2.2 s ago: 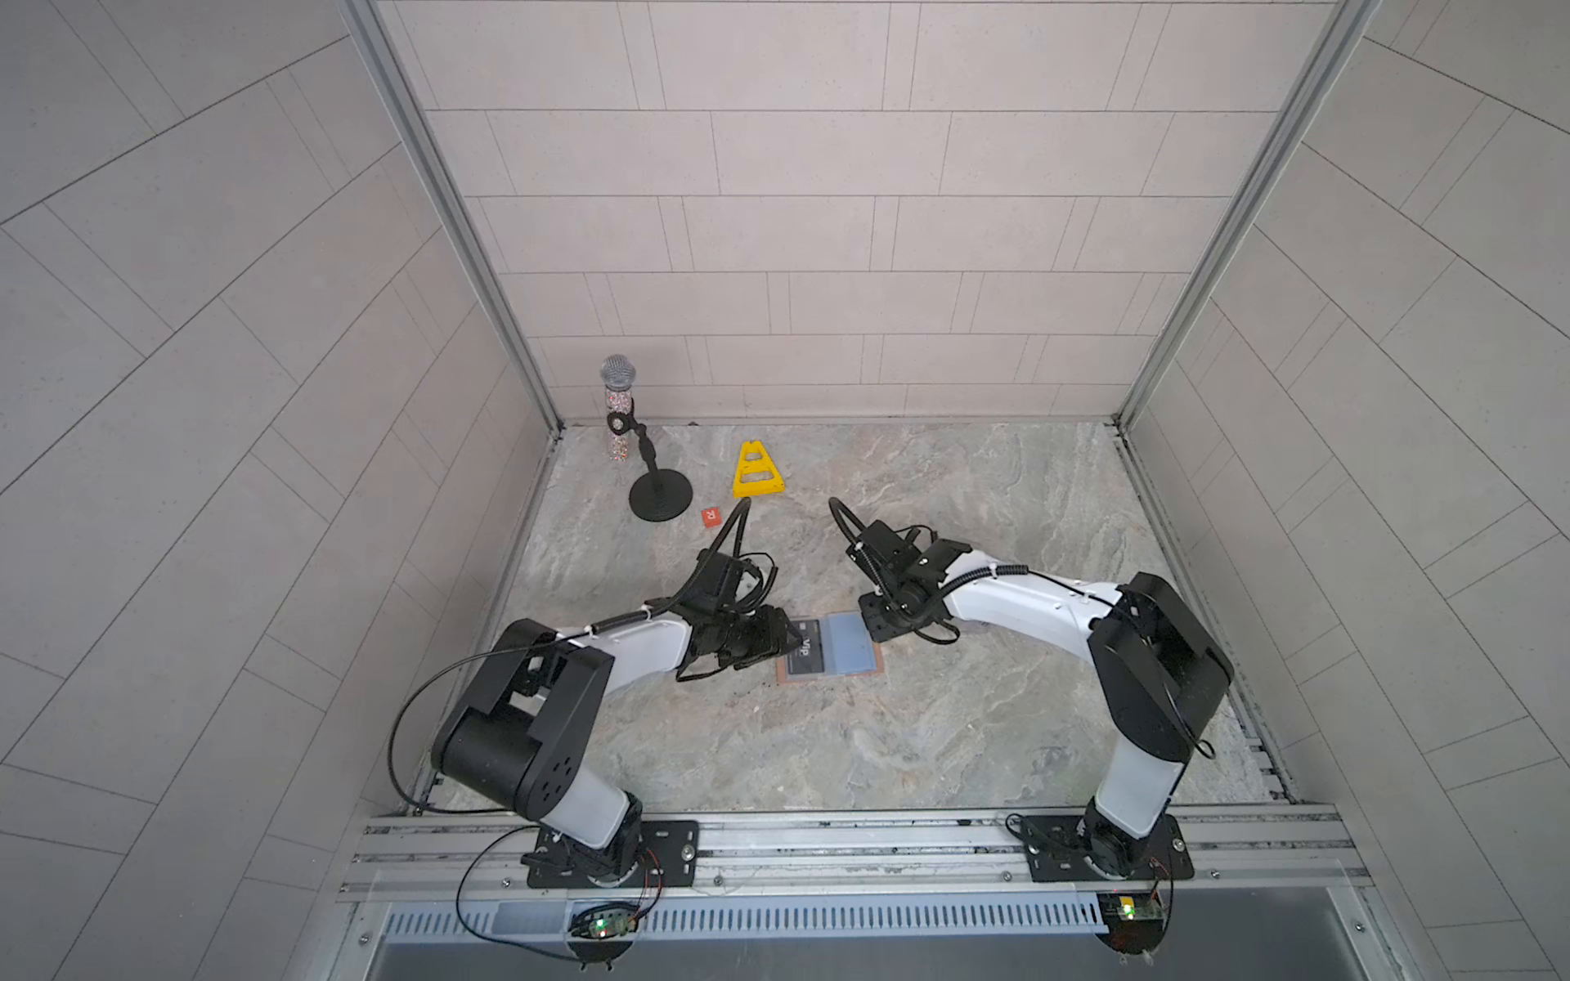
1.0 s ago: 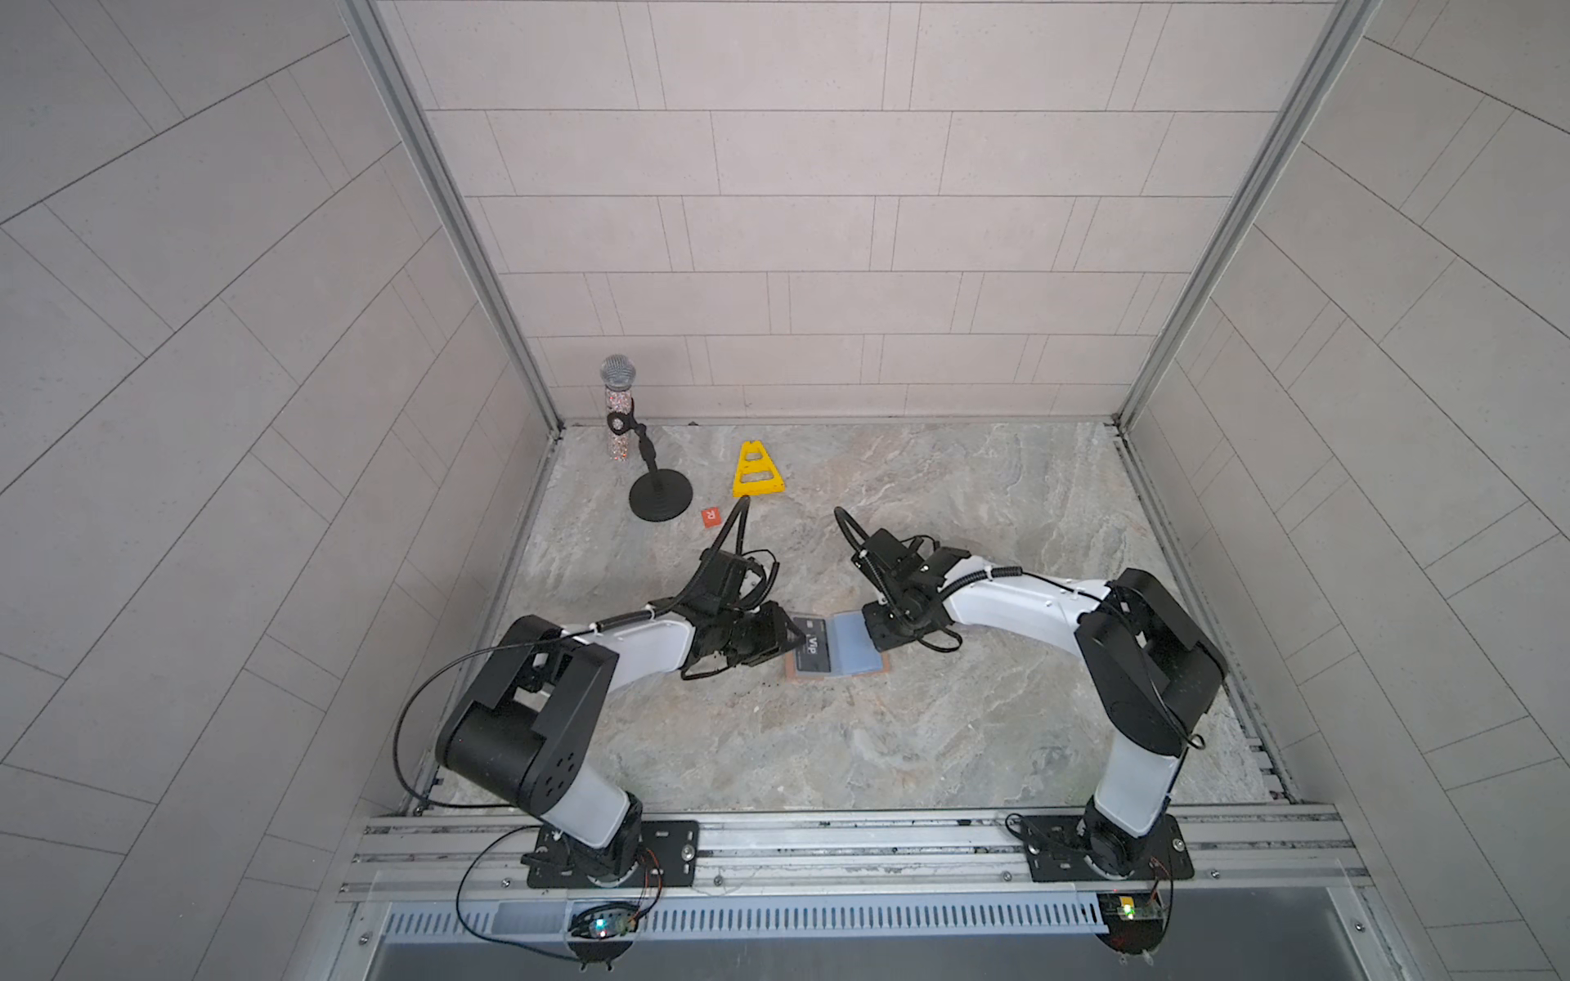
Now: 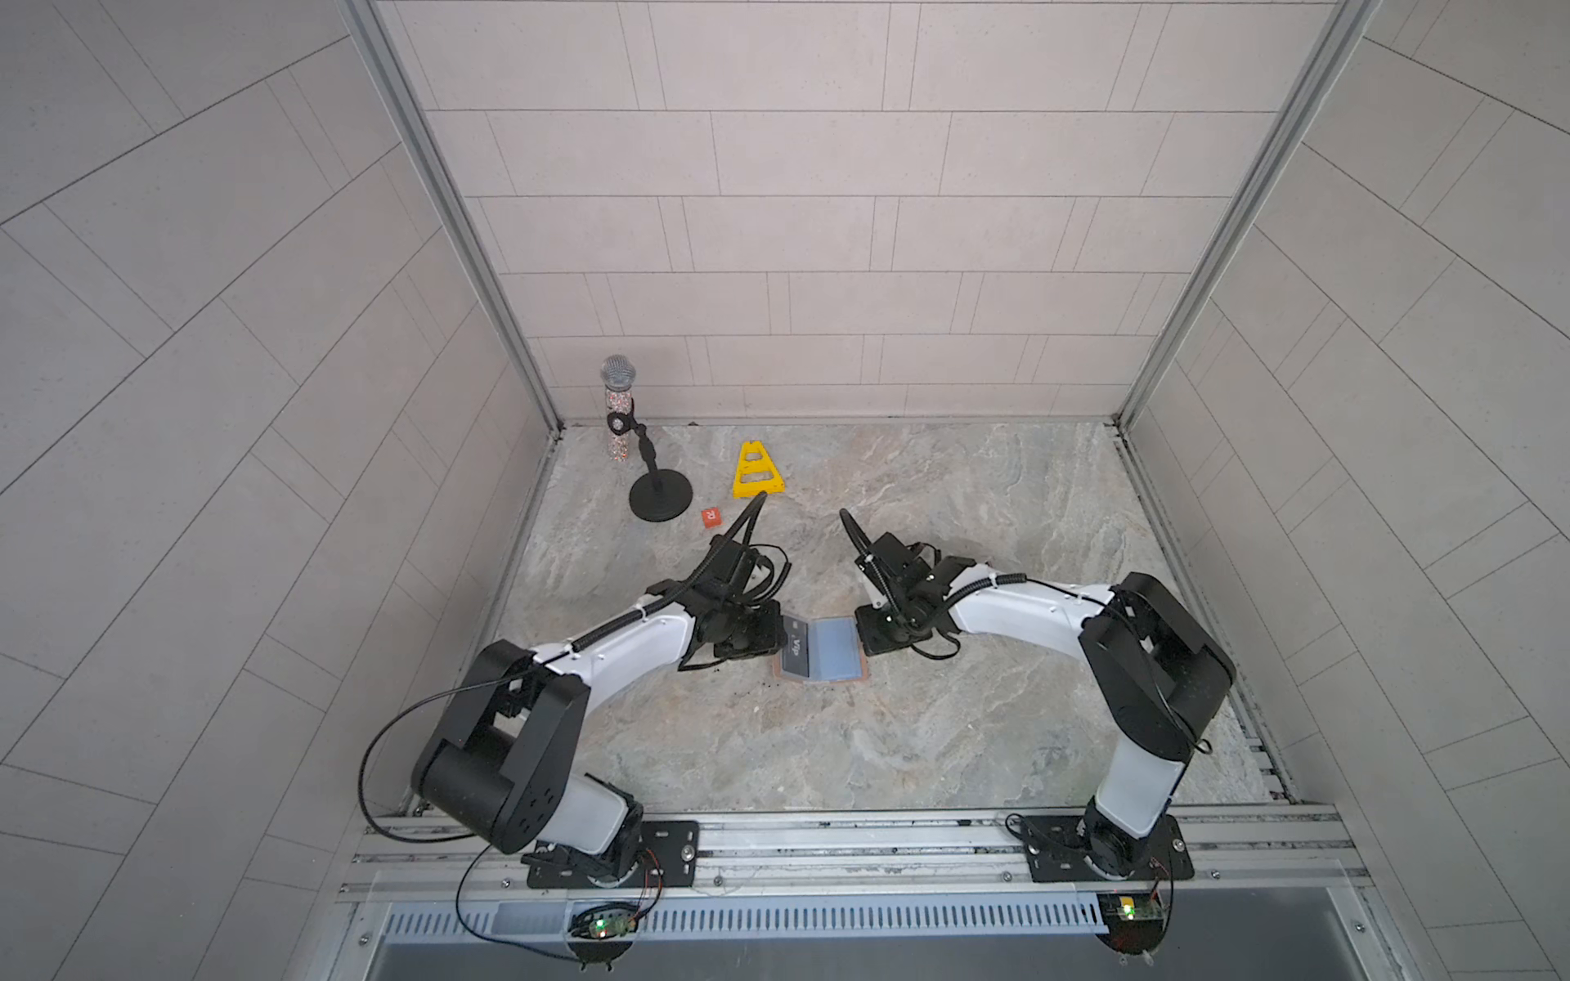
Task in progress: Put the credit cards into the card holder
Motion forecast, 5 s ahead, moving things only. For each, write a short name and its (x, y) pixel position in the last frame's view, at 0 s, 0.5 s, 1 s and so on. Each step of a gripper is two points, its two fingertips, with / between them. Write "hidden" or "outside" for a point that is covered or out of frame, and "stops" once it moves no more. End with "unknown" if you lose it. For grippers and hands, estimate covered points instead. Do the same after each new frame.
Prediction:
left gripper: (788, 643)/(788, 635) (813, 641)/(813, 634) (839, 640)/(839, 633) (850, 643)/(850, 636) (851, 645)/(851, 638) (844, 647)/(844, 639) stops
right gripper: (868, 655)/(866, 645) (868, 655)/(866, 645) (868, 655)/(866, 645) (876, 653)/(874, 643) (879, 652)/(877, 641) (860, 648)/(860, 639) (847, 645)/(849, 638) stops

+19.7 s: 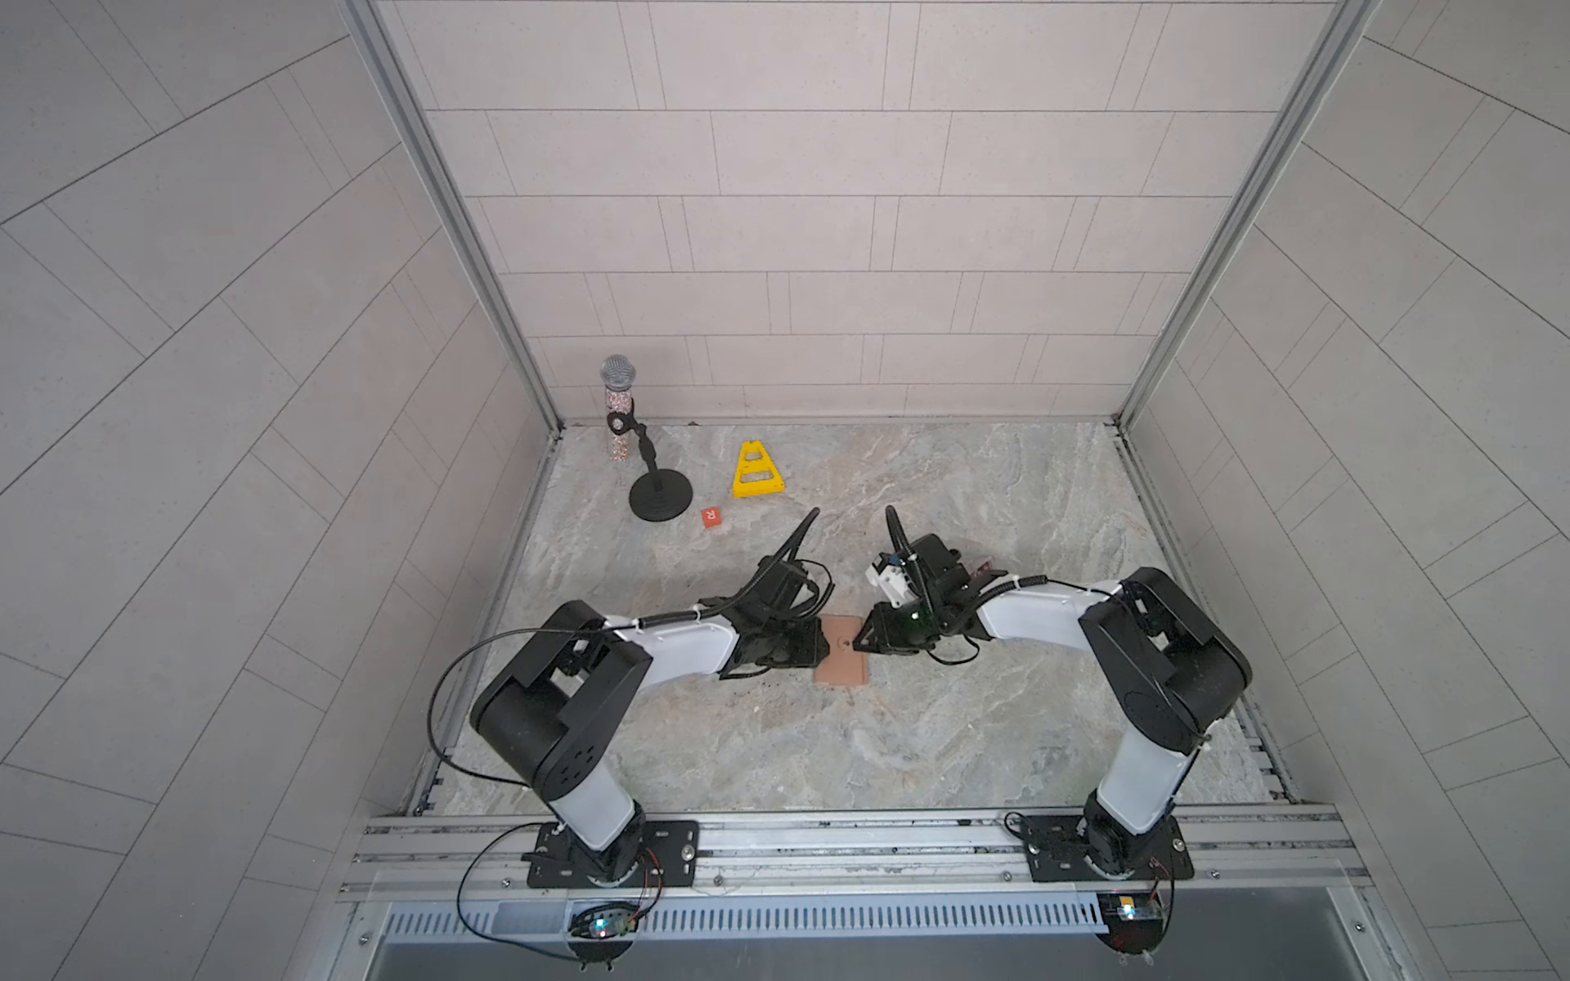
left gripper: (829, 652)/(829, 645) (829, 652)/(829, 645) (829, 652)/(829, 645) (829, 652)/(829, 645) (829, 652)/(829, 645) (829, 652)/(829, 645) (829, 652)/(829, 645) (829, 637)/(833, 621) (774, 599)/(726, 586) (714, 571)/(629, 561) (676, 568)/(596, 561)
right gripper: (851, 647)/(854, 640) (846, 647)/(849, 640) (844, 647)/(846, 640) (846, 647)/(848, 640) (846, 647)/(849, 640) (846, 647)/(849, 640) (846, 647)/(849, 640) (856, 647)/(859, 638) (937, 586)/(987, 582) (1015, 542)/(1100, 546) (1048, 552)/(1131, 557)

